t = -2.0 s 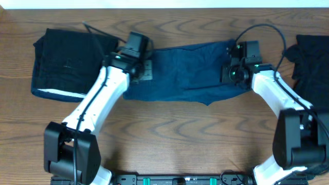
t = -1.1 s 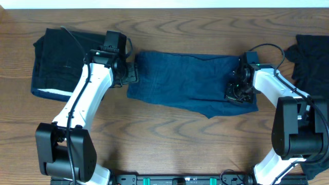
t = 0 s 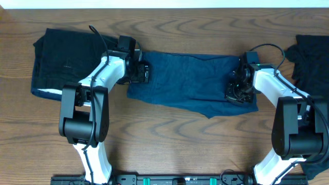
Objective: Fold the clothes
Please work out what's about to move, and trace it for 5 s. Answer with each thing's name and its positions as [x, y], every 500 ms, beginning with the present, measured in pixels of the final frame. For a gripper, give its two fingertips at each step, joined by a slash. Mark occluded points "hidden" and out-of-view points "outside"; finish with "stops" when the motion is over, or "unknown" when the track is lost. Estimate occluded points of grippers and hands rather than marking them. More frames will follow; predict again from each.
blue shorts: [193, 83] [193, 83] [193, 84] [185, 79] [175, 73] stops
robot's left gripper: [130, 79]/[148, 79] [138, 82]/[143, 82] [141, 83]/[141, 83] [136, 67]/[137, 67] [134, 63]/[135, 63] [134, 66]/[134, 66] [134, 68]/[134, 68] stops
robot's right gripper: [229, 100]/[230, 101] [229, 100]/[230, 101] [231, 100]/[231, 100] [220, 76]/[220, 76] [183, 81]/[183, 81] [166, 100]/[166, 100] [177, 68]/[177, 68] [165, 78]/[165, 78] [171, 62]/[171, 62] [169, 58]/[169, 58] [157, 65]/[157, 65]

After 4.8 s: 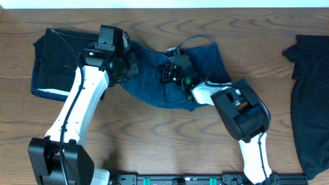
blue shorts: [174, 75] [173, 75] [172, 75] [171, 76] [163, 82] [163, 83] [163, 83] [167, 83] [176, 84] [181, 86] [185, 86]
robot's left gripper: [134, 70]/[135, 70] [134, 70]/[135, 70] [134, 70]/[135, 70] [134, 70]/[134, 70] [129, 67]/[129, 67] [128, 63]/[128, 63] [128, 64]/[128, 64] [137, 64]/[137, 63] [156, 62]/[157, 62] [181, 74]/[181, 73] [202, 81]/[203, 81]
robot's right gripper: [158, 67]/[158, 67] [166, 57]/[166, 57] [192, 73]/[192, 73] [188, 93]/[188, 93] [169, 108]/[169, 108] [177, 102]/[177, 102] [214, 88]/[214, 88] [215, 96]/[215, 96] [214, 98]/[214, 98] stops

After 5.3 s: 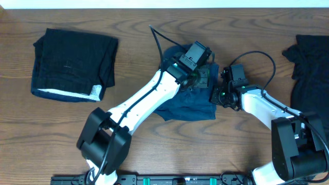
robot's left gripper: [202, 80]/[202, 80] [202, 84]/[202, 84] [205, 86]/[205, 85] [204, 85]/[214, 85] [190, 82]/[201, 82] [192, 92]/[193, 92] [197, 108]/[198, 109] [200, 112]/[200, 112] [202, 99]/[202, 99] [210, 106]/[210, 106] [212, 115]/[213, 115]
robot's right gripper: [213, 99]/[213, 99] [213, 99]/[213, 99] [213, 99]/[213, 99] [213, 99]/[213, 99] [225, 103]/[227, 104] [227, 70]/[227, 70] [217, 71]/[217, 71] [215, 71]/[216, 71] [229, 56]/[248, 61] [232, 59]/[251, 64] [232, 59]/[252, 64]

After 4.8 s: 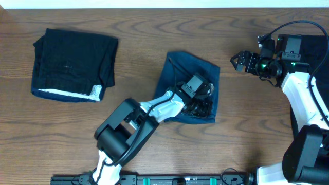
blue shorts: [188, 89] [189, 91] [189, 91] [185, 88] [176, 83] [172, 81] [171, 81] [167, 82] [162, 83] stops
robot's left gripper: [211, 114]/[211, 114] [209, 107]/[209, 107] [181, 111]/[182, 111] [172, 120]/[172, 120] [148, 95]/[149, 95] [136, 75]/[141, 75] [164, 88]/[165, 87] [165, 106]/[166, 106] [136, 101]/[141, 101] [122, 85]/[144, 86] [115, 87]/[137, 87]

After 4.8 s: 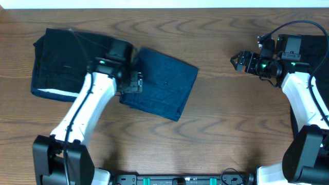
blue shorts: [160, 84] [160, 84] [160, 84] [160, 84] [161, 84] [161, 84] [157, 75] [151, 65] [139, 50] [115, 43] [100, 37]
robot's left gripper: [117, 86]/[139, 86] [120, 90]/[143, 90] [121, 92]/[144, 91] [120, 99]/[142, 98] [122, 101]/[142, 99] [132, 101]/[139, 100] [136, 98]/[137, 98] [131, 75]/[132, 75] [120, 59]/[121, 59] [103, 48]/[104, 48] [83, 39]/[84, 39]

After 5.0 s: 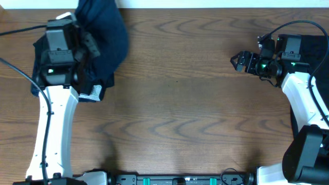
blue shorts: [100, 37] [89, 43] [82, 48] [76, 53] [71, 57] stops
robot's left gripper: [83, 39]/[84, 39] [70, 49]/[71, 48] [50, 59]/[51, 58] [44, 74]/[50, 69] [25, 81]/[40, 61] [72, 65]/[72, 64] [92, 75]/[92, 75] [66, 55]/[66, 54] [39, 74]/[39, 73] [40, 78]/[40, 78] [59, 47]/[60, 46]

